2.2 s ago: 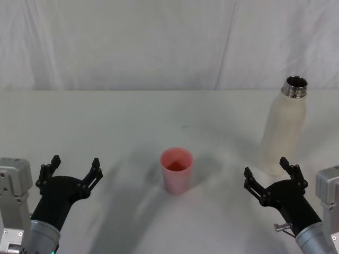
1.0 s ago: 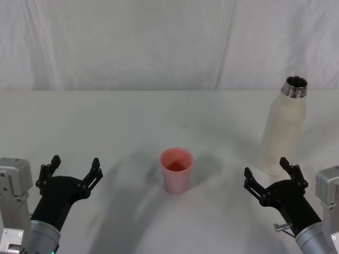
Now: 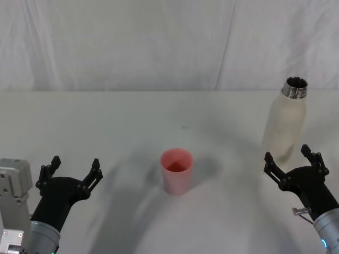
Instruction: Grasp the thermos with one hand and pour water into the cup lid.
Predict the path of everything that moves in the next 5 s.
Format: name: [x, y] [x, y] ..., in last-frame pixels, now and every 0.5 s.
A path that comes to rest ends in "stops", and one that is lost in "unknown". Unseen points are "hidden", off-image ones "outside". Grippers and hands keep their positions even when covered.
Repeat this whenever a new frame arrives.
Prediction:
cream thermos bottle: [283, 130] [283, 130] [283, 130] [283, 130] [283, 129] [283, 129] [283, 128] [284, 125] [287, 113] [280, 110] [266, 108]
robot's right gripper: [288, 155] [290, 147] [291, 140] [289, 134] [287, 127] [287, 128] [287, 128] [287, 125] [291, 113] [284, 110] [267, 111]

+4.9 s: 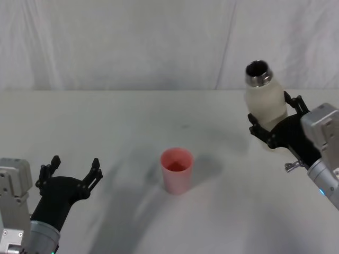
cream thermos bottle: [269, 107] [252, 113] [240, 124] [236, 131] [235, 134] [235, 133] [237, 131] [236, 130] [236, 128] [236, 126] [237, 124]
robot's right gripper: [271, 110] [256, 115] [240, 127] [235, 134] [233, 139] [232, 139] [234, 137] [233, 137] [233, 136] [233, 134] [232, 132]

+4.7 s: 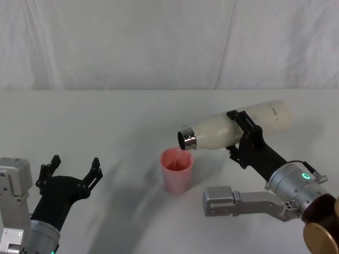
cream thermos bottle: [236, 125] [237, 123] [237, 120] [238, 118] [239, 116] [240, 115] [241, 115] [241, 115] [241, 114] [238, 116] [234, 115]
robot's right gripper: [233, 133] [233, 131] [234, 128] [234, 126] [235, 124] [236, 123] [237, 123] [237, 123] [237, 123] [236, 122] [231, 123]

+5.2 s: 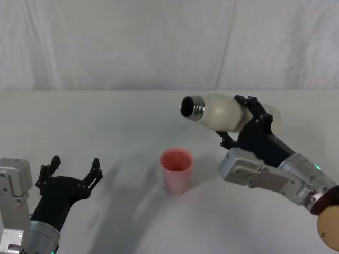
cream thermos bottle: [233, 115] [246, 104] [265, 103] [280, 111] [285, 119] [284, 126] [283, 133] [283, 136] stops
robot's right gripper: [232, 119] [247, 106] [266, 103] [283, 112] [290, 120] [290, 128] [288, 133] [287, 136] stops

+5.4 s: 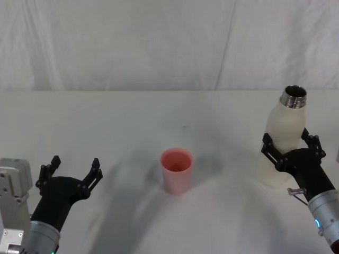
robot's right gripper: [286, 137] [288, 138] [290, 141] [293, 148] [291, 160] [279, 169] [269, 173] [261, 172] [257, 171] stops

